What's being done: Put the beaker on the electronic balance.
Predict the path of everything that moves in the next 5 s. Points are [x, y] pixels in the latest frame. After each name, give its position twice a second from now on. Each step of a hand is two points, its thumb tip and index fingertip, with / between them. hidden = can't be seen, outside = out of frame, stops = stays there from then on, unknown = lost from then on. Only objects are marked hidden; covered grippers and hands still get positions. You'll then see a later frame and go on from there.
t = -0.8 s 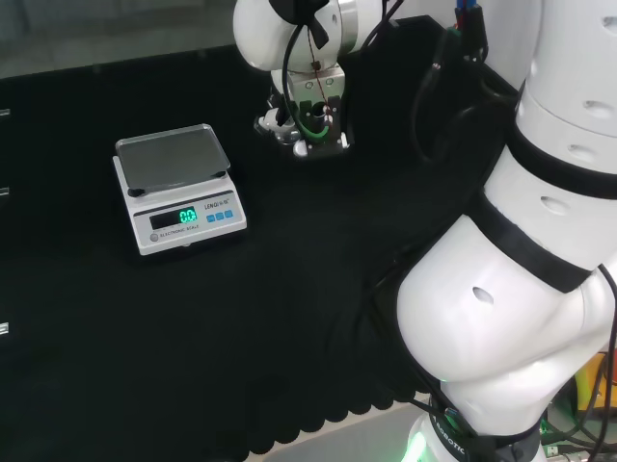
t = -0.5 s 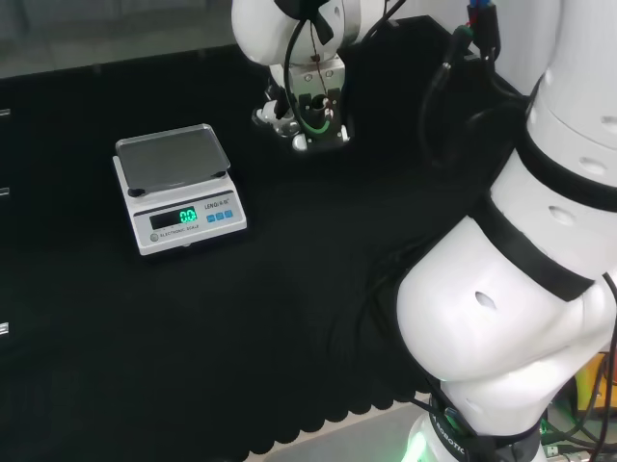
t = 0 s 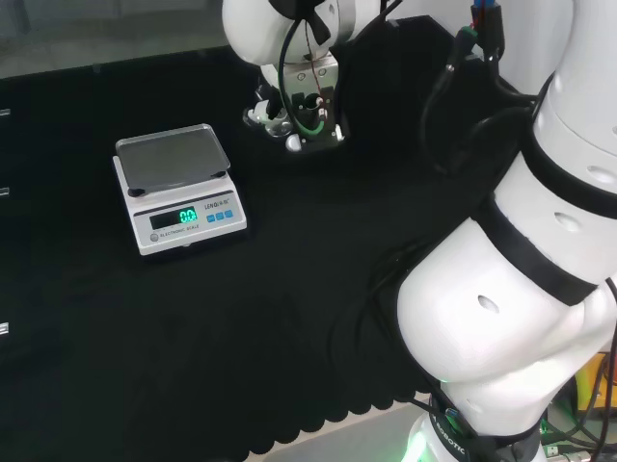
clear glass beaker: [277, 116] [256, 114] [236, 111] [215, 109] [196, 118] [182, 127] [175, 139] [173, 153] [173, 160] [175, 159] [178, 160]
robot hand: [290, 136]/[253, 119] [273, 131]/[233, 116] [255, 126]/[213, 113] [238, 121]/[193, 110] [221, 127]/[174, 119] [207, 134]/[161, 128] [199, 144]/[154, 138] [196, 154]/[155, 148] [195, 156]/[155, 151] [198, 155]/[158, 151] [200, 158]/[159, 154]

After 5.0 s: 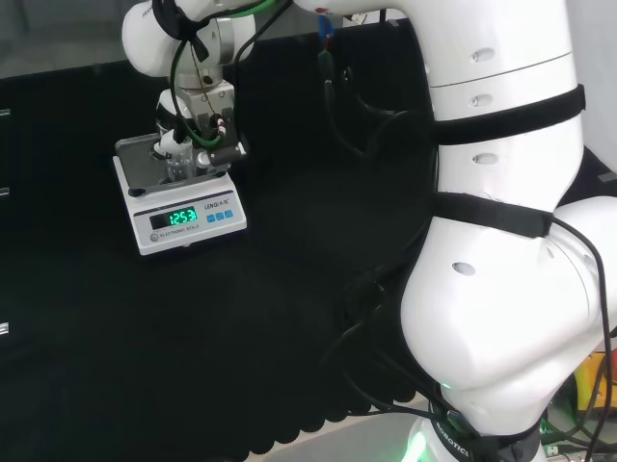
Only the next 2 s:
robot hand: [200, 158]/[159, 154] [193, 159]/[153, 154] [196, 165]/[147, 166] [197, 154]/[140, 152] [198, 145]/[135, 141]

